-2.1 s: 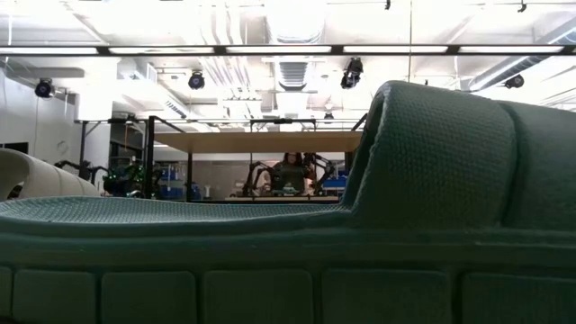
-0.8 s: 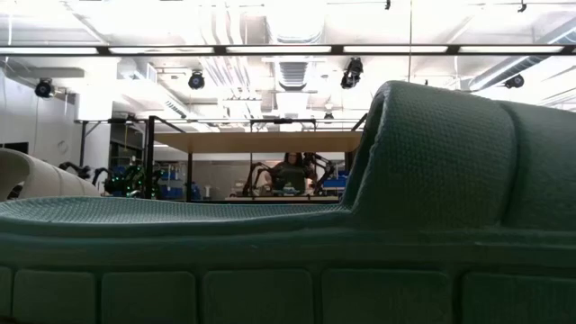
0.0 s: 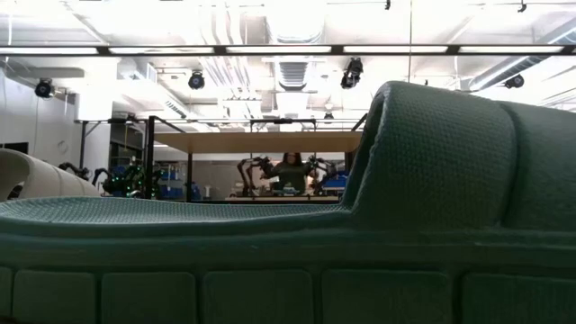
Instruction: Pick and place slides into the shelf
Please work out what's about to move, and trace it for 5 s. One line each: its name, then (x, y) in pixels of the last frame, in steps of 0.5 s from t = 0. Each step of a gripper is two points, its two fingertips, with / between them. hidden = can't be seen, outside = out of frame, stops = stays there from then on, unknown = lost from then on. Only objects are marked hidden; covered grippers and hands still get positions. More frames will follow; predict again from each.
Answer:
beige slide sandal: hidden (311, 0) (275, 9) (260, 19) (244, 26) (229, 29) (222, 30) (220, 34) (219, 46) (217, 58) (209, 74)
robot's left gripper: outside outside outside outside outside outside outside (182, 5)/(182, 6) (190, 23)/(190, 25) (188, 44)/(188, 46) (188, 56)/(188, 58)
robot's right gripper: outside outside outside/(370, 4) stops

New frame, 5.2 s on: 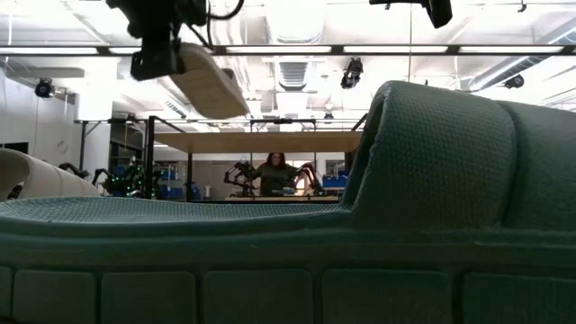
beige slide sandal: (206, 80) (193, 94) (195, 97) (194, 103) (192, 109) (191, 114) (184, 119) stops
robot's left gripper: (182, 67)/(182, 70) (171, 85)/(171, 88) (173, 90)/(174, 93) (169, 104)/(169, 107) (180, 109)/(180, 112) (176, 113)/(176, 116) (166, 123)/(166, 127) (168, 125)/(169, 130) (170, 127)/(170, 132) (169, 127)/(171, 136) (168, 123)/(169, 137)

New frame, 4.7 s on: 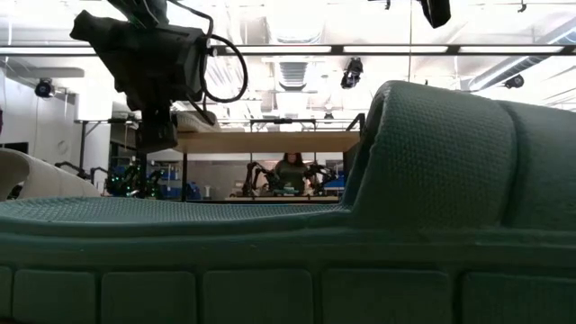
robot's left gripper: (169, 126)/(170, 138) (169, 122)/(171, 135) (168, 125)/(170, 138) (173, 117)/(176, 130) (176, 114)/(179, 126) (182, 100)/(184, 111) (195, 68)/(197, 77) (209, 46)/(212, 51) (215, 17)/(217, 14) outside outside

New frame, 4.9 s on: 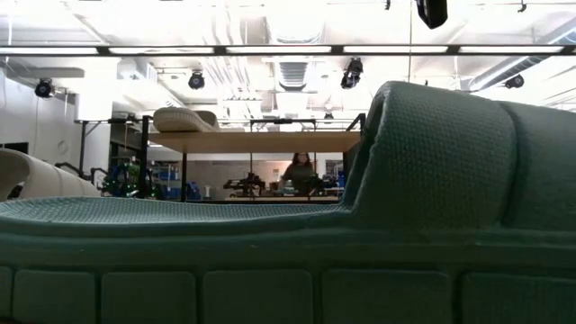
robot's left gripper: outside outside outside outside outside outside outside outside (5, 135)/outside (22, 155)/outside (49, 152)/(18, 164)

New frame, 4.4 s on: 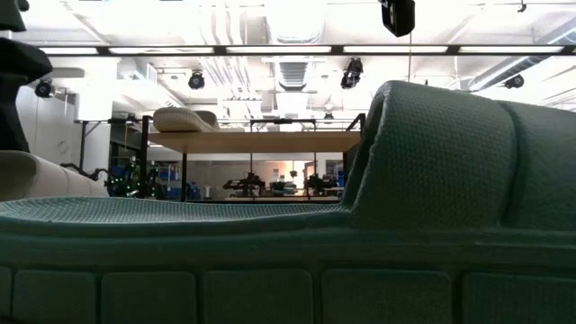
beige slide sandal: (43, 187) (45, 186) (47, 184) (49, 183) (56, 147) (111, 56) (181, 13) (204, 3) hidden (221, 1) (229, 4)
robot's left gripper: (20, 152)/outside (47, 152)/(15, 164) (35, 158)/(32, 159) (31, 157)/(30, 157) (63, 109)/(63, 109) (125, 39)/(125, 39) outside outside outside outside outside
robot's right gripper: outside outside outside outside outside outside/(328, 0) outside/(329, 3) outside/(329, 3) outside outside outside

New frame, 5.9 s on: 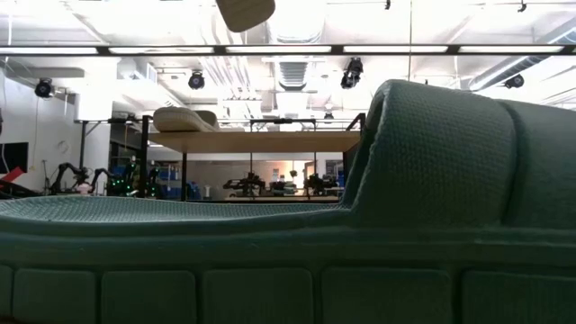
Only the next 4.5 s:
beige slide sandal: (245, 10) (248, 15) (250, 20) (255, 14) (257, 15) (261, 16) (264, 15) (266, 14) (271, 14) (273, 14)
robot's left gripper: outside outside (240, 10)/(241, 10) outside outside outside outside outside outside outside

